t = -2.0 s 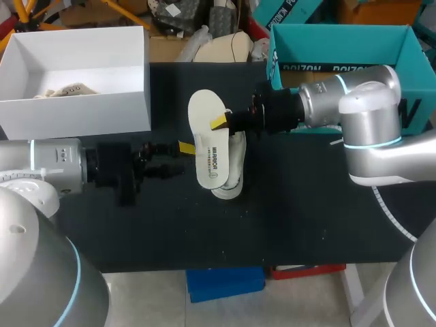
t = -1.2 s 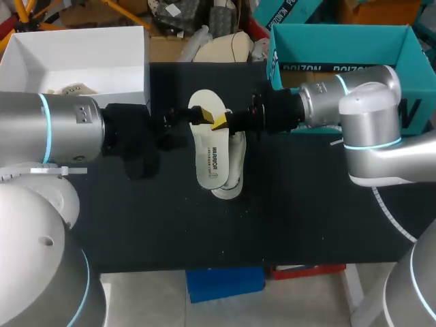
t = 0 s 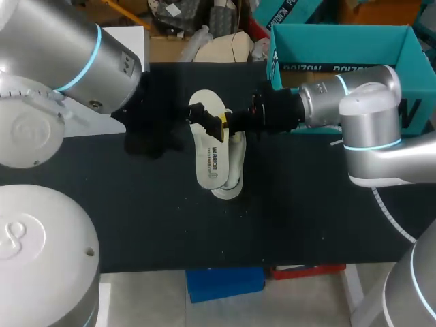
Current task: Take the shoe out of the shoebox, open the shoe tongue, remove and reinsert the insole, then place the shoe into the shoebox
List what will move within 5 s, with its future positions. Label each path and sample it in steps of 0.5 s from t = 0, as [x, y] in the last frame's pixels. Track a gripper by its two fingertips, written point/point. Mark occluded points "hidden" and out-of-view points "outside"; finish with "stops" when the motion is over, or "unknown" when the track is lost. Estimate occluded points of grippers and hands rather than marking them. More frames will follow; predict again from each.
robot's left gripper: [223, 140]/[187, 148] [218, 143]/[177, 152] [224, 147]/[181, 154] [226, 146]/[183, 151] [233, 137]/[190, 143] [228, 114]/[188, 121] [218, 88]/[180, 96] [215, 68]/[178, 77] [222, 66]/[185, 74] [221, 93]/[181, 101] [223, 129]/[181, 134]

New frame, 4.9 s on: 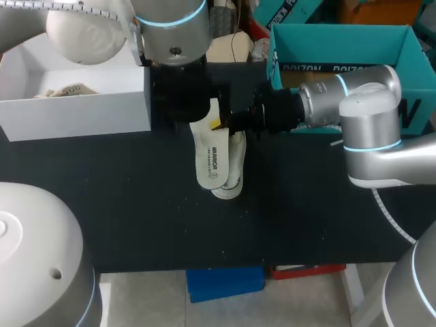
robot's left gripper: [222, 123]/[181, 128] [227, 130]/[186, 141] [214, 125]/[178, 147] [206, 122]/[181, 151] [190, 134]/[175, 163] [182, 145]/[182, 172] [186, 148]/[191, 173] [198, 145]/[201, 159] [209, 137]/[211, 145] [215, 139]/[216, 143] [217, 144]/[218, 145]

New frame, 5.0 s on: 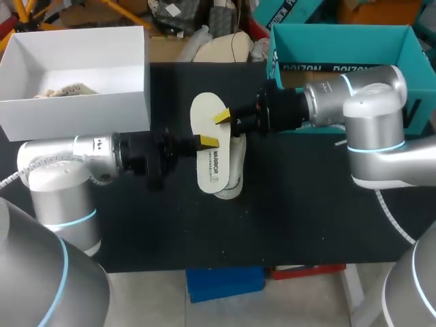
white insole: [211, 142] [189, 171] [176, 183] [174, 190] [176, 198] [181, 198] [202, 189] [212, 179] [221, 169] stops
robot's left gripper: [217, 144]/[218, 145] [196, 173]/[196, 175] [182, 186]/[181, 187] [180, 190]/[180, 192] [183, 198]/[183, 200] [185, 203]/[184, 205] [206, 194]/[204, 196] [220, 185]/[218, 187] [226, 175]/[224, 176] [231, 165]/[226, 170] [229, 168]/[220, 178]
robot's right gripper: [213, 122]/[215, 130] [237, 117]/[247, 136] [251, 121]/[265, 138] [258, 132]/[276, 146] [289, 148]/[309, 162] [305, 154]/[326, 169] stops

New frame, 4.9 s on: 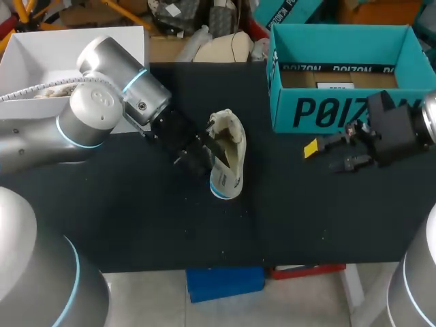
white insole: [224, 168] [225, 168] [225, 165] [226, 160] stops
robot's left gripper: [230, 167]/[220, 177] [228, 175]/[218, 185] [220, 180]/[218, 182] [223, 170]/[222, 172] [226, 164]/[224, 166] [222, 168]/[221, 169] [226, 175]/[224, 176] [231, 154]/[219, 161] [217, 167]/[217, 167] [217, 173]/[217, 173] [218, 180]/[218, 180]

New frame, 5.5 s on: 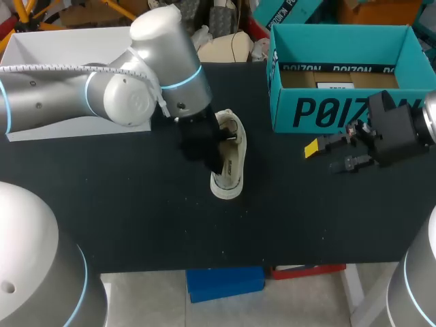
robot's left gripper: [221, 173]/[221, 173] [221, 179]/[221, 179] [224, 185]/[224, 185] [227, 183]/[227, 183] [221, 164]/[221, 164] [211, 125]/[211, 125] [209, 108]/[209, 108] [222, 111]/[222, 111] [224, 132]/[224, 132] [225, 146]/[225, 146] [217, 127]/[202, 142]

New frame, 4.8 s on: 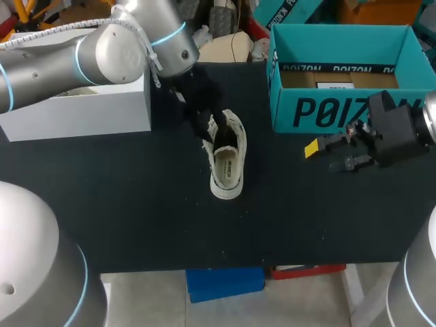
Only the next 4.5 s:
robot's left gripper: [224, 135]/[215, 143] [201, 119]/[187, 144] [189, 122]/[177, 150] [188, 123]/[178, 151] [188, 123]/[177, 151] [191, 127]/[176, 156] [196, 124]/[170, 147] [213, 136]/[182, 146] [212, 150]/[197, 148] [216, 150]/[204, 150]

